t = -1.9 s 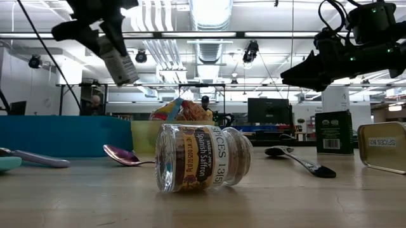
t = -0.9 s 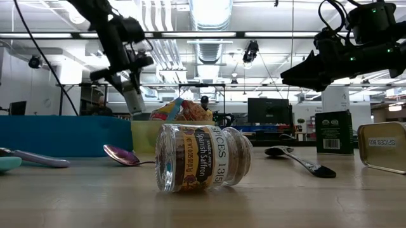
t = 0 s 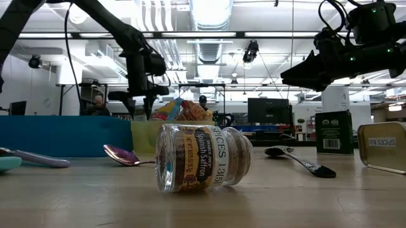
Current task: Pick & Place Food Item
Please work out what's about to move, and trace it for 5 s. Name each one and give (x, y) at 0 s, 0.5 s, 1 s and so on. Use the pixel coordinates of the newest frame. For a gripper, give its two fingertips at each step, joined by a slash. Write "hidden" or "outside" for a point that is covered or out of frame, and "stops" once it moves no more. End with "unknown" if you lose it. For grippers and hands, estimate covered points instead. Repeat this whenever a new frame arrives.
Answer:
robot's left gripper: (135, 119)/(146, 119) (131, 126)/(142, 125) (130, 127)/(142, 126) (129, 127)/(146, 125) (130, 104)/(147, 100) (134, 71)/(148, 64) (131, 58)/(141, 49) (107, 37)/(100, 16) (36, 5)/outside outside outside

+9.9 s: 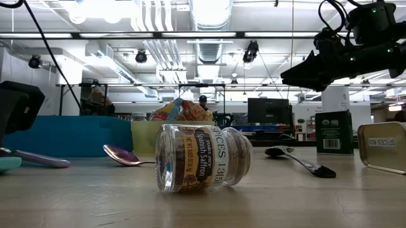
green-labelled oregano jar: hidden hidden hidden hidden hidden hidden hidden hidden (10, 30) (11, 10) (48, 29)
robot's left gripper: outside outside outside outside outside outside outside outside outside (29, 22)/outside (55, 56)/(16, 31)

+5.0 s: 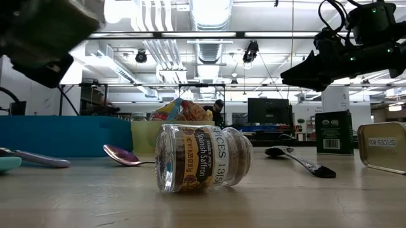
green-labelled oregano jar: (48, 29) (63, 19) (58, 4) (62, 16) (60, 29) (43, 40) (49, 56) (34, 84) (29, 105) (52, 115) (52, 118)
teal-handled utensil: (5, 164) (5, 164) (5, 164) (5, 164) (5, 164) (5, 164) (5, 164) (5, 164) hidden (26, 158) (24, 158)
lavender-handled utensil: (29, 157) (29, 157) (29, 157) (29, 157) (29, 157) (29, 157) (29, 157) (29, 157) (35, 156) (50, 154) (53, 154)
robot's left gripper: (55, 56)/(16, 31) (61, 46)/(25, 17) (42, 14)/outside (43, 26)/outside (23, 18)/outside outside (15, 20)/(63, 23) (4, 49)/(55, 49) outside/(30, 68) (35, 78)/(80, 82) (30, 83)/(81, 87)

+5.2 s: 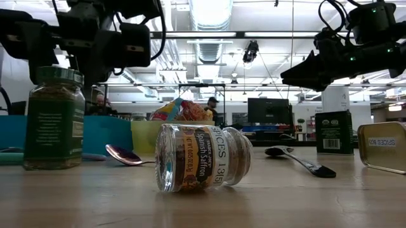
green-labelled oregano jar: (55, 118) (57, 118) (59, 118) (61, 118) (61, 118) (62, 118) (63, 118) (63, 118) (67, 118) stops
robot's left gripper: (35, 82)/(86, 85) (39, 82)/(89, 84) (39, 82)/(89, 84) (40, 82)/(90, 83) (40, 82)/(91, 83) (42, 81)/(93, 82) (42, 81)/(93, 82) (35, 82)/(111, 79) (47, 68)/(115, 63) (64, 38)/(128, 29) (65, 36)/(120, 24)

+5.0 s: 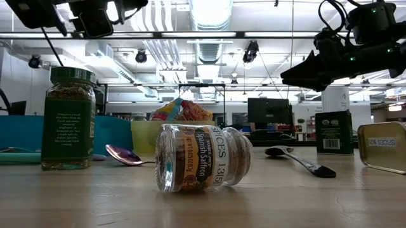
robot's left gripper: (65, 36)/(120, 24) (42, 41)/(98, 25) (79, 54)/(122, 31) (122, 20)/outside (92, 16)/outside (40, 19)/(114, 5) (46, 44)/(118, 31) (55, 68)/(122, 62) (43, 85)/(115, 82) (34, 129)/(110, 123) (48, 130)/(95, 126)

